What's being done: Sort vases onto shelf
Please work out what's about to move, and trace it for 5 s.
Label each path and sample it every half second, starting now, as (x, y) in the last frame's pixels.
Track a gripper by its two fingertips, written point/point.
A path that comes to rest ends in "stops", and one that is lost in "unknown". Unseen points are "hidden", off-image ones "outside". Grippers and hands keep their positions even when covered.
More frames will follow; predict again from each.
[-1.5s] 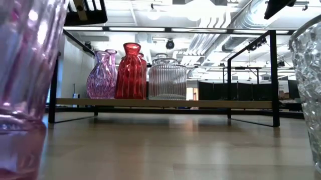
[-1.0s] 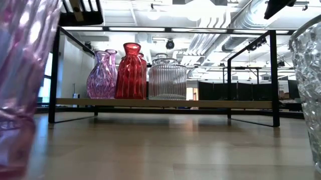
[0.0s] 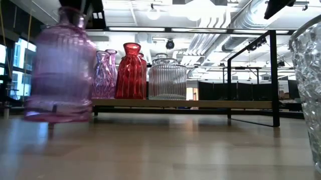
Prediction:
purple ribbed glass bottle: (61, 69) (73, 65) (85, 61) (89, 60) (83, 65) (91, 67) stops
robot's left gripper: (77, 30)/(76, 28) (92, 21)/(92, 19) (93, 28)/(93, 27) (96, 33)/(96, 32) (88, 39)/(88, 38) (96, 43)/(96, 42) (97, 45)/(97, 43) stops

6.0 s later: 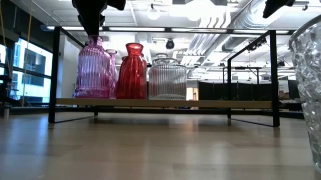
robot's left gripper: (97, 44)/(96, 40) (115, 22)/(116, 17) outside outside outside outside outside outside outside outside outside
robot's right gripper: (264, 13)/(264, 16) (264, 13)/(264, 16) (258, 5)/(256, 9) outside outside outside outside outside outside outside (236, 36)/(236, 36)

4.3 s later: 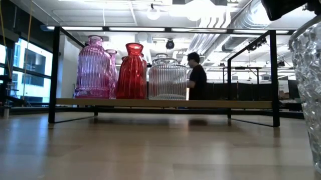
small square clear vase: hidden hidden (215, 66) (204, 73) (202, 80) (203, 86) stops
robot's right gripper: outside (264, 37)/(264, 37) (214, 51)/(214, 51) (201, 60)/(201, 60) (200, 72)/(200, 72) (200, 73)/(200, 73) (200, 74)/(200, 74) (199, 74)/(201, 74) (199, 73)/(201, 74) (200, 71)/(202, 72) (200, 66)/(202, 67)

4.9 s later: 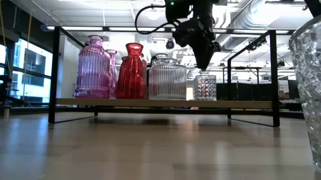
clear diamond-patterned jar: (310, 85) (310, 85) (310, 85) (310, 85) (313, 73) (305, 54) (276, 51) (246, 47) (225, 55) (212, 69) (212, 73)
robot's right gripper: (200, 68)/(202, 70) (192, 43)/(194, 46) outside outside outside outside (315, 54)/(313, 56) (256, 26)/(256, 27) (221, 42)/(221, 43) (213, 57)/(214, 57) (215, 65)/(215, 65)

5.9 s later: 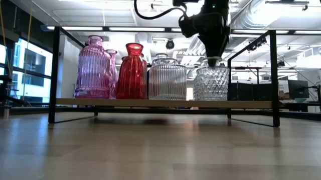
robot's right gripper: (211, 68)/(212, 69) (211, 65)/(213, 65) (203, 45)/(205, 48) (200, 12)/(202, 18) outside outside outside outside outside outside outside

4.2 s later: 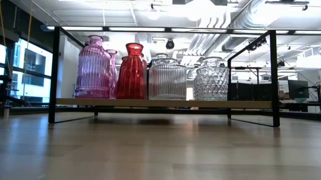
clear swirled glass vase: hidden hidden hidden hidden (213, 12) (212, 23) (211, 40) (212, 51) (211, 57) (208, 57) (204, 53)
robot's left gripper: outside outside outside (100, 9)/(101, 5) (188, 0)/outside (193, 7)/(194, 5) (194, 26)/(195, 24) (197, 38)/(198, 36) (197, 49)/(197, 47) (192, 51)/(192, 49) (184, 41)/(183, 39)
robot's right gripper: outside outside outside outside outside outside outside (236, 14)/(238, 20) (238, 15)/(241, 21) (235, 24)/(239, 30) (238, 19)/(241, 26)

